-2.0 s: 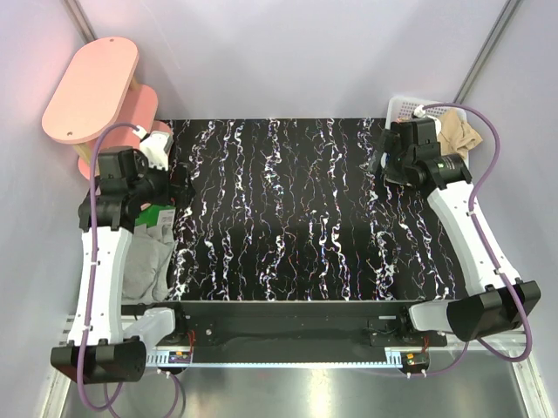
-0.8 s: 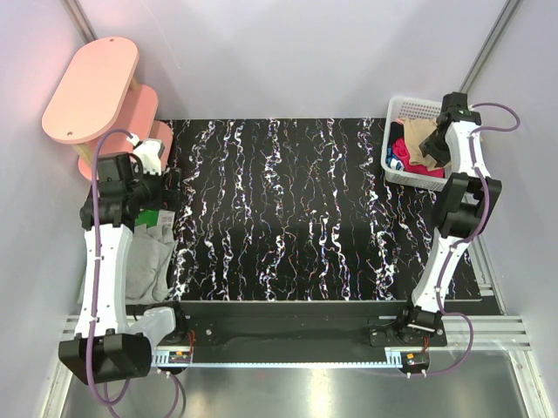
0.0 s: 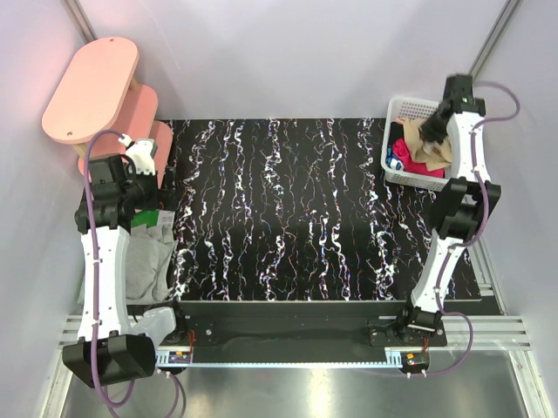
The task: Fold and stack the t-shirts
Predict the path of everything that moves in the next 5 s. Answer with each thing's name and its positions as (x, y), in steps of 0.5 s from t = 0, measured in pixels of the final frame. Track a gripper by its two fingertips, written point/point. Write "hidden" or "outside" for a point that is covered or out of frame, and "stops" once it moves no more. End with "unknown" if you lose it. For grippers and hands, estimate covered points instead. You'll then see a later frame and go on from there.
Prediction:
tan t-shirt: (430, 144) (351, 176) (285, 203) (270, 223) (259, 228) (239, 233) (254, 228) (283, 219) stops
robot's left gripper: (148, 192)/(180, 195) (152, 192)/(183, 194) (160, 189)/(190, 192) (194, 204)/(217, 213) (171, 195)/(196, 202) (167, 190)/(190, 193) (168, 191)/(190, 194) (204, 204)/(223, 218) (197, 222)/(216, 230) (196, 241)/(214, 248) (205, 249)/(205, 249)
robot's right gripper: (421, 139)/(421, 139) (318, 126)/(318, 126) (253, 154)/(253, 154) (246, 152)/(246, 152) (218, 158)/(218, 158) (175, 213)/(175, 213) (337, 138)/(343, 138) (323, 178)/(348, 180) (315, 251)/(340, 249) (309, 248)/(333, 246) (311, 240)/(334, 238)

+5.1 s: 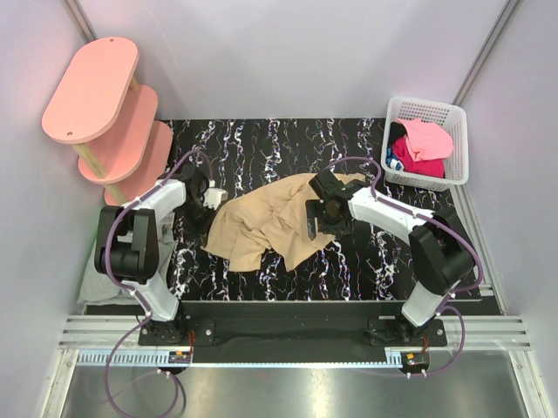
tan t-shirt: (282, 219) (281, 219) (280, 219) (275, 221) (275, 228) (284, 236) (294, 243) (312, 264) (292, 251) (288, 244) (288, 245)
robot's left gripper: (206, 245)/(206, 245) (205, 236)/(205, 236) (205, 236)/(205, 236) (194, 202)/(194, 202) (161, 170)/(161, 170) (149, 164)/(149, 164) (139, 195)/(139, 195) (175, 207)/(175, 207) (198, 201)/(198, 201) (179, 187)/(203, 200) (192, 228)/(207, 239)
robot's right gripper: (313, 238)/(335, 237) (315, 247)/(330, 247) (321, 246)/(321, 246) (329, 217)/(329, 217) (374, 193)/(374, 193) (398, 180)/(398, 180) (429, 212)/(429, 212) (434, 191)/(434, 191) (354, 143)/(354, 143) (344, 128)/(344, 128) (339, 140)/(339, 140)

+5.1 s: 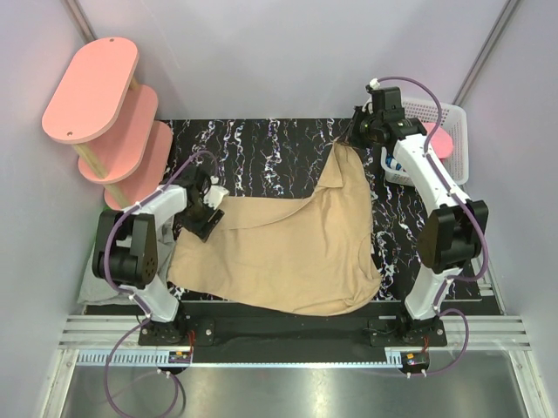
tan t-shirt: (288, 246) (288, 246) (288, 246) (288, 246) (289, 244) (289, 244) (289, 244) (289, 244) (289, 243) (282, 232) (312, 229)
robot's left gripper: (192, 230)/(206, 240) (198, 231)/(205, 235) (194, 230)/(201, 234) (197, 232)/(197, 232) (195, 222)/(195, 222) (193, 222)/(198, 225) (195, 223)/(197, 224) (193, 224)/(200, 228) (196, 225)/(196, 225) (170, 150)/(170, 150) (114, 174)/(114, 174)
robot's right gripper: (339, 141)/(339, 141) (339, 141)/(339, 141) (339, 142)/(339, 142) (339, 142)/(339, 142) (339, 140)/(339, 140) (339, 140)/(339, 140) (339, 140)/(339, 140) (338, 141)/(338, 141) (338, 140)/(338, 140) (357, 125)/(357, 125) (464, 150)/(464, 150)

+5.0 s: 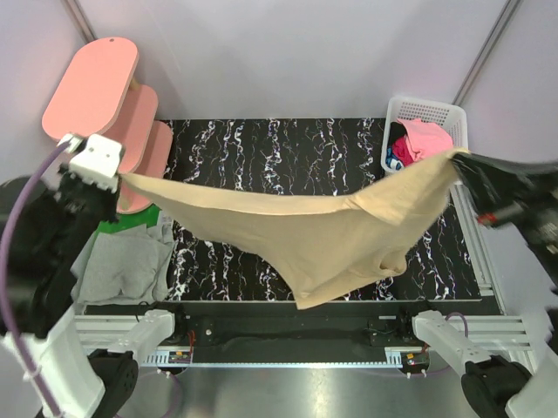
tan t-shirt: (312, 228) (309, 244) (291, 215) (290, 196) stops
robot's left gripper: (118, 171)/(118, 171) (139, 178)/(139, 178) (178, 158)/(178, 158) (177, 145)/(177, 145) (176, 161)/(176, 161) (177, 183)/(180, 185) (167, 154)/(192, 169) (198, 171)/(218, 186) (189, 169)/(210, 181) (188, 168)/(209, 179) (189, 165)/(211, 176)
robot's right gripper: (455, 146)/(455, 146) (441, 118)/(441, 118) (368, 123)/(368, 123) (360, 115)/(360, 115) (362, 154)/(362, 154) (361, 163)/(369, 168) (342, 153)/(358, 161) (338, 156)/(352, 163) (347, 162)/(359, 170) (355, 165)/(368, 172) (353, 162)/(368, 170)

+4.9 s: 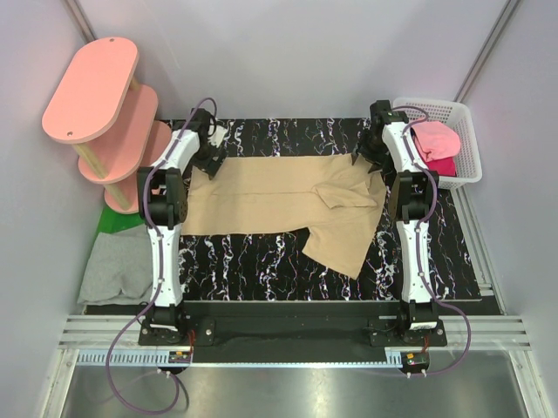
robot's left gripper: (189, 167)/(210, 178) (187, 161)/(210, 172) (170, 171)/(196, 185) (175, 208)/(199, 222) (175, 207)/(199, 220) (175, 209)/(199, 223) (174, 212)/(198, 226) (171, 223)/(194, 236) (173, 219)/(193, 229) (180, 219)/(199, 229) (181, 227)/(200, 237)
robot's right gripper: (354, 165)/(368, 172) (352, 151)/(367, 160) (306, 158)/(326, 159) (311, 201)/(325, 198) (322, 205)/(329, 204) (329, 208)/(329, 208) (328, 219)/(352, 221) (342, 264)/(363, 270) (342, 267)/(357, 272) stops

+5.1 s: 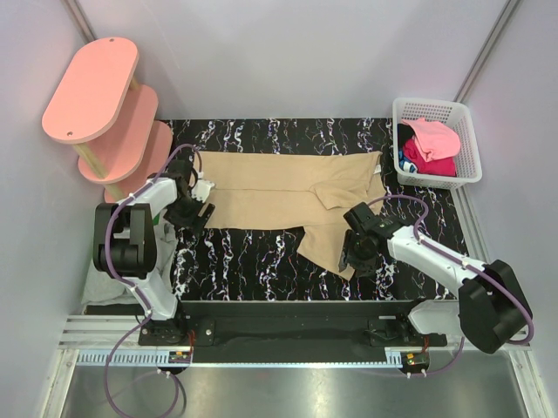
robot's left gripper: (181, 227)/(200, 237) (174, 222)/(194, 230) (175, 222)/(195, 229) (180, 221)/(199, 229) (181, 228)/(198, 235) (185, 230)/(195, 234) (188, 232)/(192, 233) (190, 232)/(190, 232) (176, 226)/(188, 230) (178, 222)/(187, 225) (183, 225)/(183, 225)
robot's right gripper: (341, 270)/(355, 274) (342, 272)/(356, 276) (343, 273)/(356, 277) (344, 273)/(356, 277) (344, 276)/(356, 279) (345, 280)/(357, 284) (346, 272)/(346, 273) (348, 272)/(348, 272) stops

